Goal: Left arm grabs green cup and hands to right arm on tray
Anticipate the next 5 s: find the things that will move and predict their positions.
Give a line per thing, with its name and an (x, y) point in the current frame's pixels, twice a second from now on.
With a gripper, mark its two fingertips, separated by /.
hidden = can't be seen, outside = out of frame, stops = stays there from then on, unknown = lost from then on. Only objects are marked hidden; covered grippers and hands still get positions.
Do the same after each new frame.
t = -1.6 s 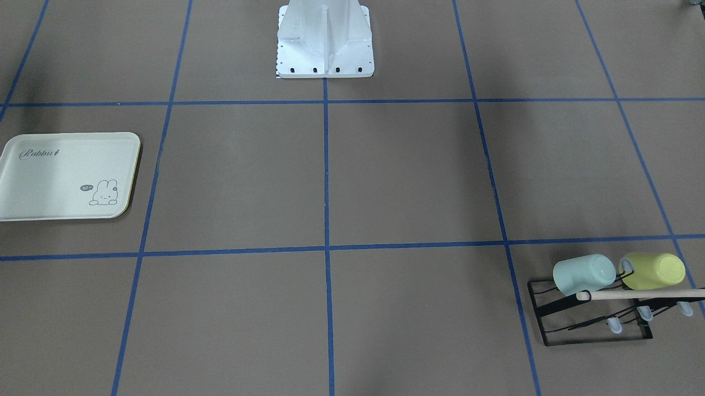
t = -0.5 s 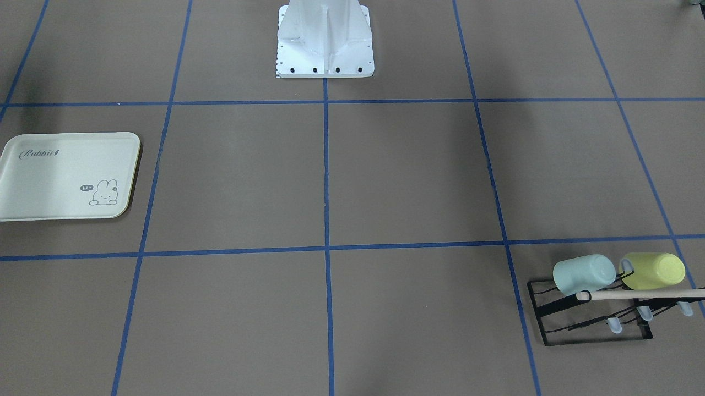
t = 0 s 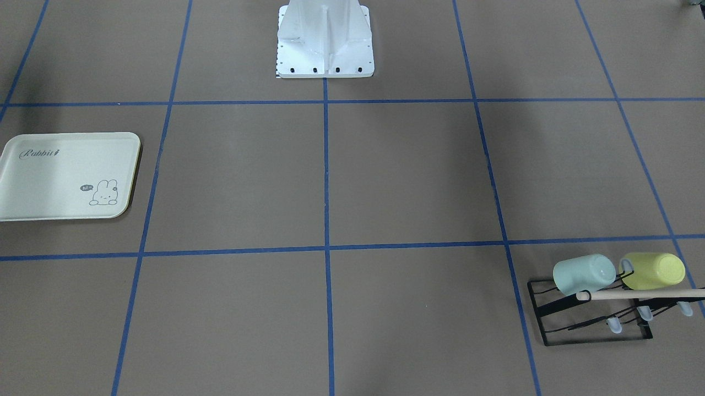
robot's left gripper: outside outside outside outside/(655, 207) (653, 244)/(604, 229) (621, 266)/(578, 245) (616, 272)/(576, 247) (626, 277)/(586, 252) (628, 280)/(588, 256) (625, 282)/(584, 258) (620, 281)/(580, 258)

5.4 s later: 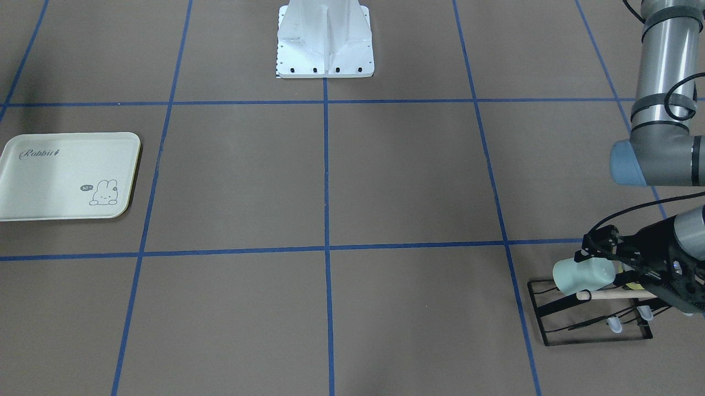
pale green cup: (584, 274) (584, 274) (584, 274) (585, 273) (599, 263) (612, 254) (612, 252) (577, 248) (517, 221) (453, 172) (396, 125)
robot's left gripper: (615, 280)/(577, 258) (612, 279)/(578, 258) (612, 279)/(579, 259) (610, 278)/(583, 262) (624, 279)/(596, 263) (633, 255)/(604, 239) (654, 247)/(622, 234) (605, 244)/(575, 236) (538, 219)/(516, 212) (453, 156)/(436, 146) (417, 125)/(400, 112)
robot's right gripper: outside outside outside outside outside outside outside outside outside (16, 127)/outside (88, 124)/(72, 145)

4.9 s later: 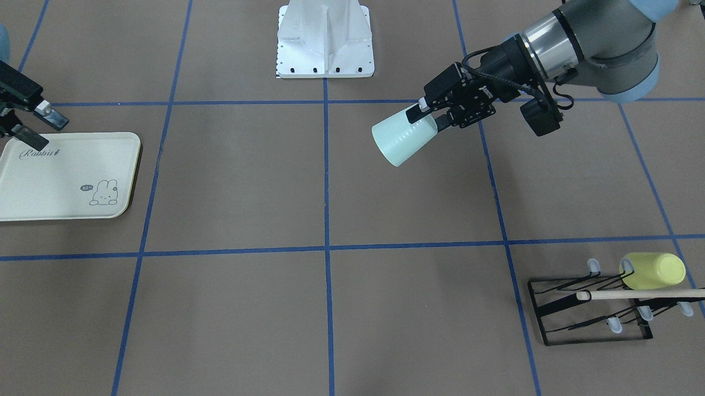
pale green cup: (404, 135) (370, 94) (348, 63) (329, 35) (314, 20) (307, 14) (300, 8) (295, 6) (293, 6) stops
robot's left gripper: (427, 132)/(409, 120) (391, 96)/(375, 80) (373, 67)/(359, 47) (351, 41)/(337, 19) (336, 24)/(323, 0) (329, 18)/outside (321, 13)/outside (316, 11)/outside stops
robot's right gripper: (65, 127)/(45, 146) (156, 101)/(142, 129) (217, 49)/(212, 89) (239, 5)/(245, 52) outside/(262, 25) outside/(262, 14) outside/(262, 14) outside/(265, 15) outside/(267, 15) outside/(269, 15) outside/(275, 5)

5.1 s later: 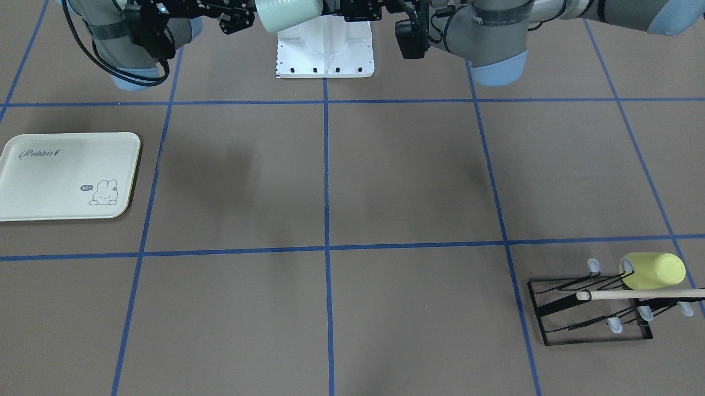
pale green cup: (289, 6) (280, 23) (271, 41) (257, 62) (202, 119) (151, 140) (103, 143) (56, 146) (22, 149) (11, 160) (12, 176)
robot's left gripper: (311, 11)/outside (309, 8)/outside (317, 16)/outside (328, 32)/(306, 1) (342, 50)/(316, 24) (378, 95)/(346, 80) (447, 148)/(412, 136) (555, 189)/(514, 177) (675, 184)/(622, 171) outside outside
robot's right gripper: outside/(276, 5) outside/(278, 3) (270, 1)/(271, 5) (253, 54)/(253, 57) (205, 123)/(204, 124) (157, 151)/(155, 151) (125, 160)/(122, 160) (80, 148)/(78, 148) (42, 148)/(39, 148) (28, 168)/(25, 168) (30, 180)/(27, 180)

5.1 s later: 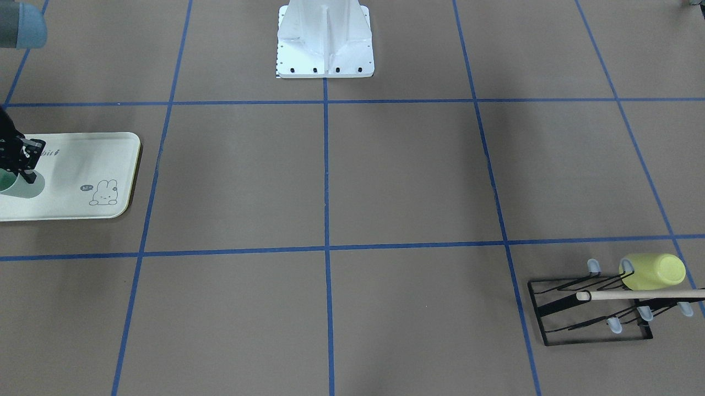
pale green cup: (12, 178) (33, 178) (50, 177) stops
robot's right gripper: (32, 181)/(29, 181) (58, 183)/(56, 183) (67, 181)/(60, 181) (75, 176)/(47, 175) (30, 163)/outside outside outside outside outside outside outside

